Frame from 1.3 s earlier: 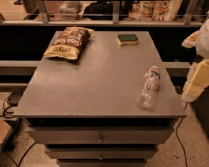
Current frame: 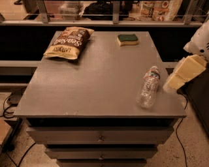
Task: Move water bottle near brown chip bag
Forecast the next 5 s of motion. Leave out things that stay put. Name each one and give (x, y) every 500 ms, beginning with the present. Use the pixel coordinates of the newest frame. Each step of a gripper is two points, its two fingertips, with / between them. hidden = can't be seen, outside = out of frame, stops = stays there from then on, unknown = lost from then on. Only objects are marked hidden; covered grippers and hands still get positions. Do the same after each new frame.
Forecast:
clear plastic water bottle: (149, 87) (149, 87) (149, 87) (149, 87) (147, 86) (144, 81) (141, 67) (137, 52) (126, 48) (110, 49) (94, 50)
robot gripper with yellow fingers: (167, 89)/(170, 87) (156, 86)/(166, 85) (145, 83)/(161, 82) (137, 82)/(158, 81) (136, 83)/(155, 83) (136, 78)/(150, 79) (134, 63)/(145, 65) (131, 48)/(140, 51) (121, 43)/(129, 47) (106, 43)/(115, 48) (91, 44)/(101, 49)

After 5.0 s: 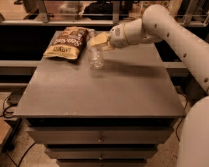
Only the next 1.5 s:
clear plastic water bottle: (94, 50) (88, 52) (87, 51) (86, 52)
robot gripper with yellow fingers: (91, 44)/(101, 49) (84, 45)/(95, 51) (83, 44)/(94, 51) (75, 38)/(94, 52)

